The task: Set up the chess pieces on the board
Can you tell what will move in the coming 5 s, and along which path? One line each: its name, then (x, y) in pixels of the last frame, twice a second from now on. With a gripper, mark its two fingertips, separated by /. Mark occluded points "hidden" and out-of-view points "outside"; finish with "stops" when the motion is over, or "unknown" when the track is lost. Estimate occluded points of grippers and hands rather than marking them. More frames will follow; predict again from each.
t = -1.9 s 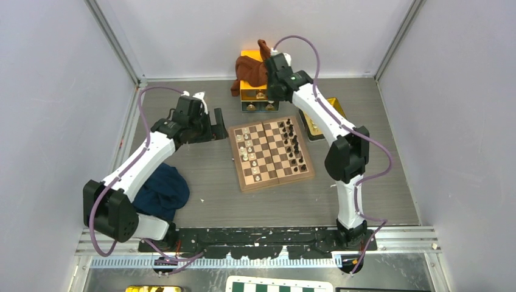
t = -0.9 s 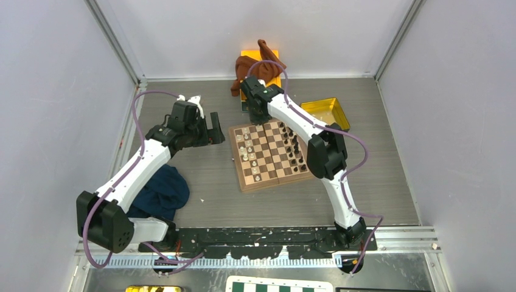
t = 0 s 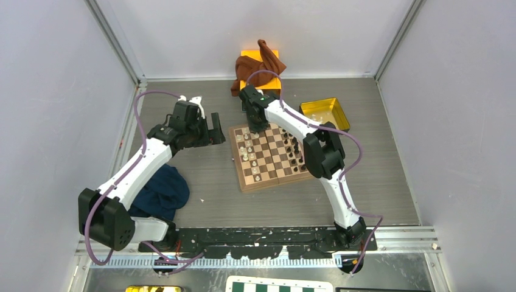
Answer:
robot's left gripper: (202, 142)/(224, 139) (202, 142)/(224, 139) (202, 141)/(224, 138) (223, 128)/(244, 128) (243, 130)/(261, 135) (248, 130)/(260, 134) (253, 131)/(262, 134) stops
robot's right gripper: (256, 133)/(257, 133) (253, 133)/(257, 132) (252, 132)/(258, 131) (273, 101)/(280, 101) (294, 102)/(301, 103) (298, 100)/(304, 101) (302, 103)/(309, 104) stops

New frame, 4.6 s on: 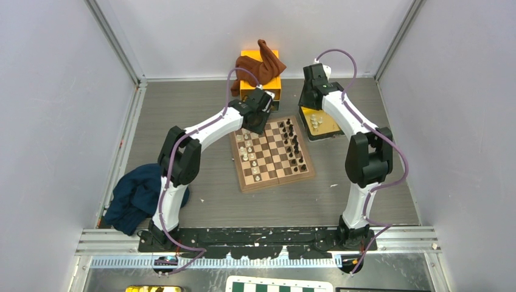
white chess piece: (256, 135) (256, 135) (256, 135) (256, 135) hidden hidden hidden (237, 126) (238, 130) stops
robot's left gripper: (255, 129)/(260, 132) (255, 131)/(260, 133) (256, 132)/(259, 133) (256, 132)/(258, 133) (255, 131)/(257, 131) (249, 121)/(251, 122) (236, 118)/(238, 119) (236, 123)/(238, 123) (236, 129)/(239, 129) stops

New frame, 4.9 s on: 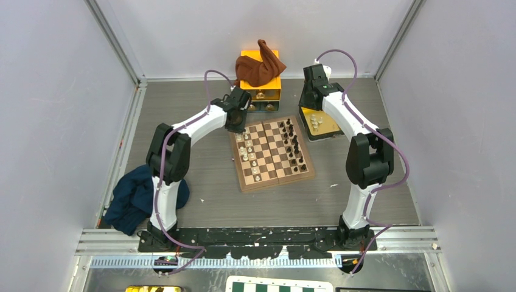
robot's left gripper: (237, 132)/(239, 132) (238, 130)/(240, 130) (237, 130)/(239, 130) (235, 129)/(240, 130) (233, 128)/(240, 129) (224, 110)/(241, 112) (220, 112)/(238, 114) (218, 112)/(237, 113) (217, 115)/(235, 117) stops
robot's right gripper: (304, 105)/(310, 106) (305, 105)/(311, 107) (305, 106)/(311, 107) (305, 105)/(311, 107) (306, 103)/(312, 105) (317, 106)/(324, 109) (318, 113)/(326, 115) (322, 114)/(329, 116) (320, 116)/(327, 118) stops

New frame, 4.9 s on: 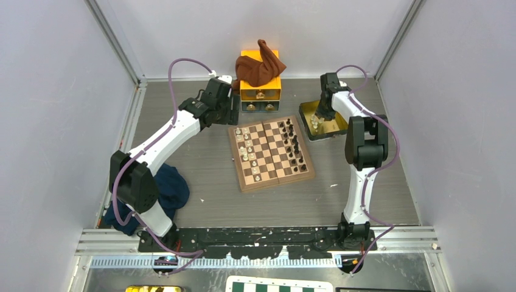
robot's left gripper: (217, 117)/(235, 119) (217, 117)/(235, 119) (224, 128)/(235, 129) (228, 126)/(239, 128) (231, 127)/(239, 128) (233, 128)/(238, 128) (234, 129)/(239, 129) (236, 129)/(239, 129) (236, 129)/(238, 129) (236, 129)/(238, 129) (235, 124)/(237, 125)

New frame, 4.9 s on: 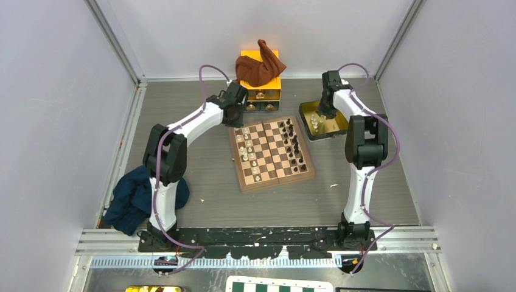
white chess piece: (236, 128) hidden hidden hidden hidden hidden (240, 144) stops
robot's left gripper: (235, 125)/(237, 126) (232, 118)/(234, 119) (230, 128)/(232, 128) (236, 135)/(238, 135) (237, 138)/(240, 138) (238, 141)/(240, 141) stops

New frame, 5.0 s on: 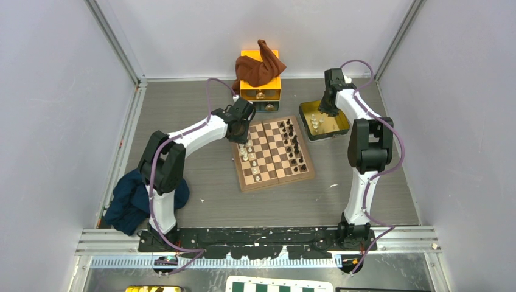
white chess piece: (320, 121) (320, 121) (320, 121) (320, 121) (320, 121) (320, 121) (320, 121) (319, 110) hidden hidden hidden
robot's left gripper: (239, 141)/(243, 142) (238, 138)/(243, 139) (238, 132)/(242, 133) (237, 131)/(242, 132) (237, 132)/(242, 132) (237, 132)/(241, 132) (236, 129)/(241, 130) (228, 126)/(233, 127) (218, 126)/(223, 127) (203, 130)/(208, 130) (193, 137)/(198, 136)
robot's right gripper: (324, 113)/(329, 115) (324, 110)/(329, 112) (322, 114)/(327, 116) (322, 114)/(327, 116) (322, 116)/(326, 117) (322, 117)/(325, 118) (323, 117)/(325, 118) (320, 107)/(321, 108) (272, 132)/(274, 132) (249, 153)/(251, 152) (243, 158)/(245, 158)

